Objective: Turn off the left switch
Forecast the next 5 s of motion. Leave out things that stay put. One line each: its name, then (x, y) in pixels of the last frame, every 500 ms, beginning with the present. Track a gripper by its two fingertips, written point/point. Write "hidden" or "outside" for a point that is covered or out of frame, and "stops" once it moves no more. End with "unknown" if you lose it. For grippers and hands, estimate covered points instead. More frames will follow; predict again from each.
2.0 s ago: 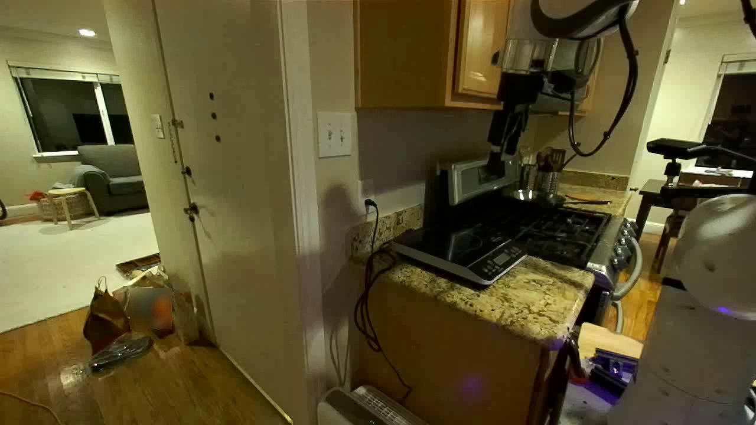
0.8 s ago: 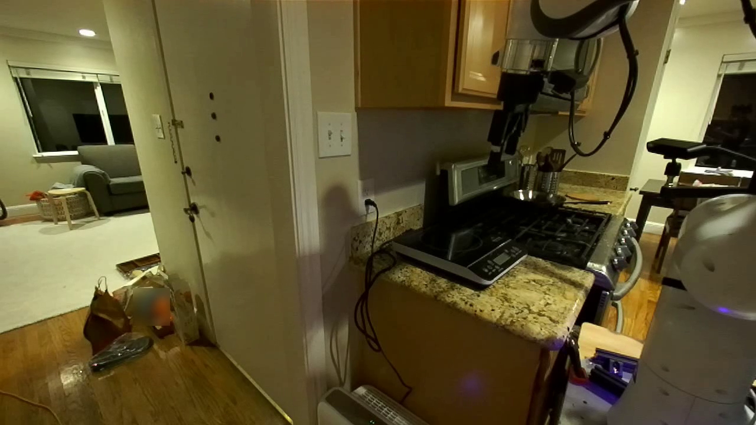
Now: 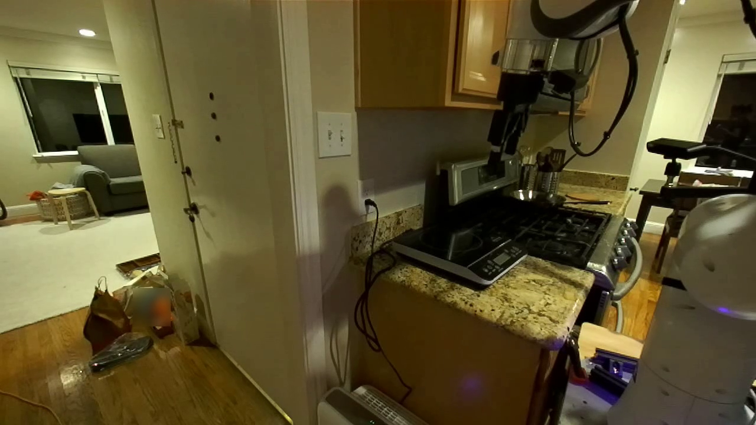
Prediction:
black two-finger gripper: (493, 169)/(509, 156) (493, 169)/(509, 156) (476, 163)/(491, 151) (453, 153)/(461, 141) (430, 146)/(434, 133) (412, 140)/(430, 125) (410, 133)/(435, 122) (397, 141)/(430, 136) (383, 143)/(421, 146) (373, 136)/(412, 150) (370, 133)/(407, 148)

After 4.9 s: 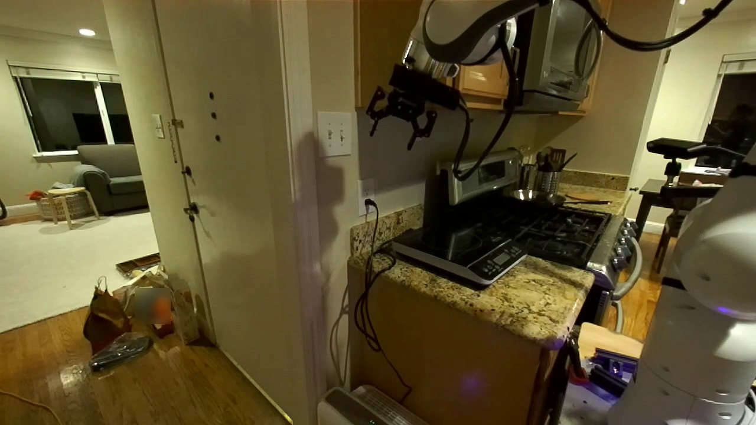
black two-finger gripper: (371, 135)/(409, 149) (363, 126)/(398, 143) (354, 117)/(387, 137) (347, 120)/(375, 143) (345, 122)/(370, 145) (345, 122)/(369, 144) (344, 120)/(370, 143) (344, 126)/(369, 149) (343, 133)/(366, 156) (333, 131)/(358, 153) (330, 126)/(353, 150)

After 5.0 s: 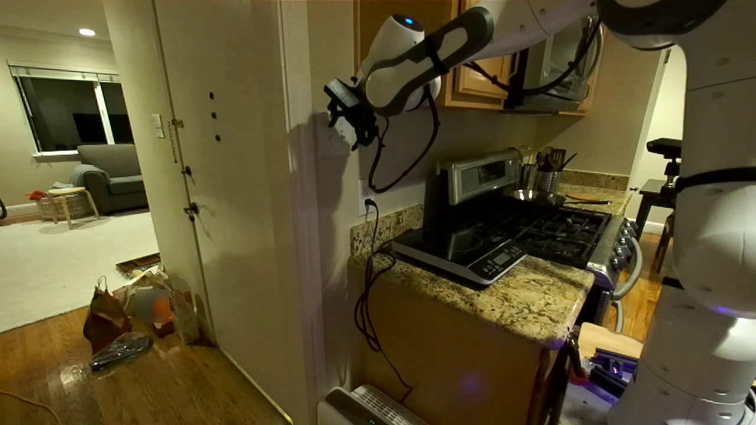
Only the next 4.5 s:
black two-finger gripper: (330, 126)/(353, 150) (330, 130)/(354, 152) (330, 133)/(354, 154) (330, 136)/(355, 156) (333, 146)/(358, 165) (330, 165)/(351, 178) (318, 166)/(332, 170) (321, 161)/(344, 171) (333, 157)/(371, 164) (334, 158)/(373, 164)

